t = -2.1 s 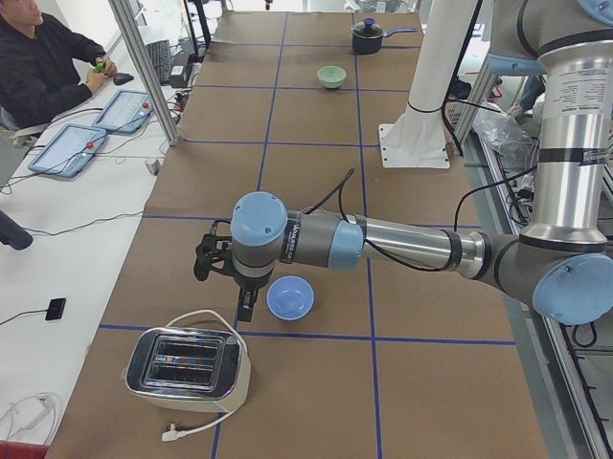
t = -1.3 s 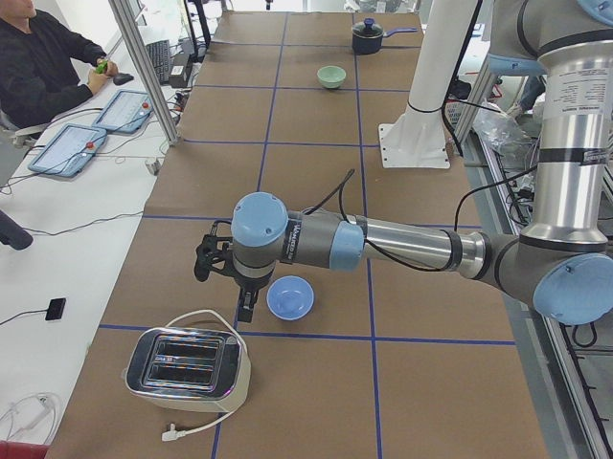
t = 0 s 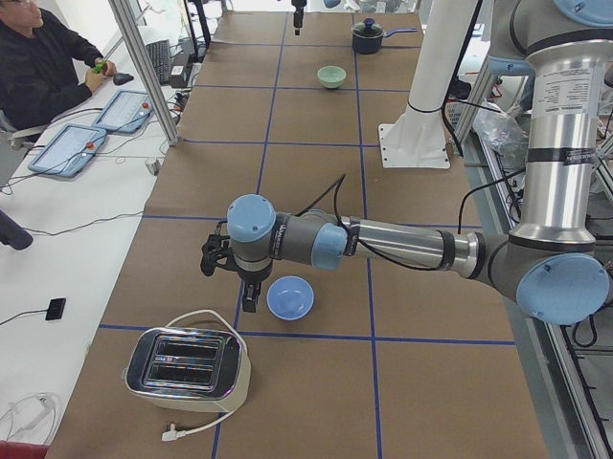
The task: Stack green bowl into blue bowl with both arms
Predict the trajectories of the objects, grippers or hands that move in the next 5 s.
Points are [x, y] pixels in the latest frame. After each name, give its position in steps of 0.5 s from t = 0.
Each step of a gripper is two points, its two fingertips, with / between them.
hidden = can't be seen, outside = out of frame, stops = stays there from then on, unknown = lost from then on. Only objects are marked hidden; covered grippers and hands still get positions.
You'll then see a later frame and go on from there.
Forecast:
left gripper: [248, 312]/[251, 305] [245, 319]/[248, 311] [245, 324]/[247, 316] [249, 325]/[252, 318] [253, 327]/[256, 319] [257, 330]/[260, 322] [261, 334]/[264, 325] [269, 335]/[272, 326] [278, 336]/[281, 325] [280, 333]/[283, 326] [280, 330]/[282, 325]
right gripper: [297, 35]/[298, 33] [305, 44]/[306, 42] [312, 52]/[313, 49] [316, 58]/[317, 55] [321, 63]/[322, 60] [323, 67]/[324, 64] [325, 72]/[326, 68] stops

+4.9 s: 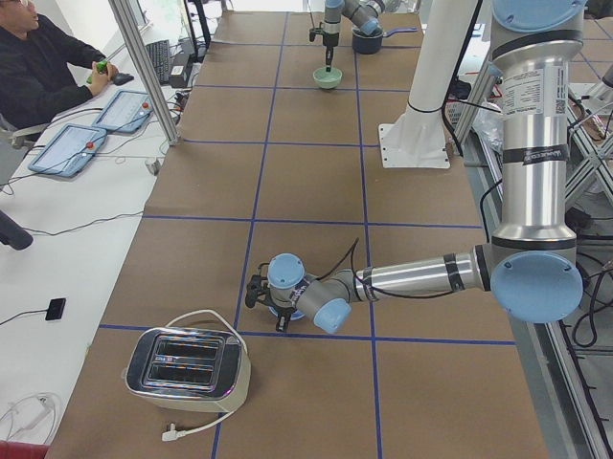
blue bowl: [290, 297] hidden hidden hidden hidden [281, 144] [288, 140] [295, 135] [299, 134] stops
green bowl: [328, 77] [327, 78] [326, 78] [318, 76] [300, 72] [283, 67] [280, 70] [278, 73] [278, 75] [278, 78] [278, 83]
left gripper: [281, 331]/[283, 326] [276, 321]/[278, 317] [272, 311]/[274, 307] [272, 279]/[274, 275] [277, 221]/[279, 218] [282, 163]/[283, 160] [289, 154]/[290, 151] [296, 149]/[297, 146] [297, 149]/[297, 146] [293, 151]/[294, 148] [287, 157]/[288, 153]
right gripper: [328, 72]/[329, 70] [327, 72]/[328, 70] [327, 72]/[327, 71] [319, 71]/[319, 69] [303, 66]/[303, 64] [287, 62]/[288, 60] [284, 64]/[285, 62] [282, 67]/[283, 65] [282, 69]/[283, 67] [282, 72]/[283, 70] [283, 77]/[283, 75]

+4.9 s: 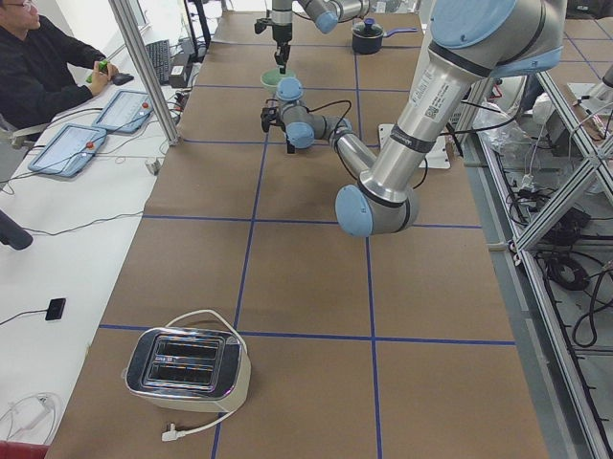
green bowl: [278, 80] [282, 102] [286, 119] [289, 122] [293, 124] [298, 125] stops
left gripper: [290, 153]/[291, 149] [265, 185]/[267, 181] [241, 222]/[244, 217] [223, 271]/[226, 265] [216, 292]/[220, 286] [216, 297]/[220, 290] [216, 301]/[220, 294] stops
right gripper: [283, 74]/[283, 72] [287, 96]/[288, 93] [291, 112]/[292, 109] [293, 115]/[294, 112] [297, 117]/[298, 115] [302, 119]/[302, 116] stops

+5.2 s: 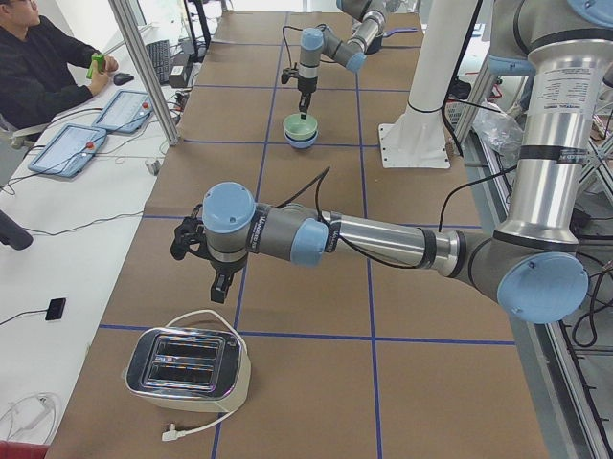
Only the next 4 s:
left gripper: [217, 303]/[221, 296] [217, 304]/[221, 296] [217, 304]/[221, 297] [217, 304]/[221, 298] [217, 305]/[221, 298] [216, 306]/[220, 299] [216, 314]/[220, 307] [232, 319]/[235, 313] [244, 322]/[247, 316]
right gripper: [303, 120]/[304, 117] [301, 121]/[302, 117] [300, 123]/[301, 118] [291, 107]/[293, 103] [274, 73]/[275, 69] [257, 39]/[258, 36] [258, 20]/[258, 17] [265, 11]/[265, 9] [269, 7]/[270, 5]

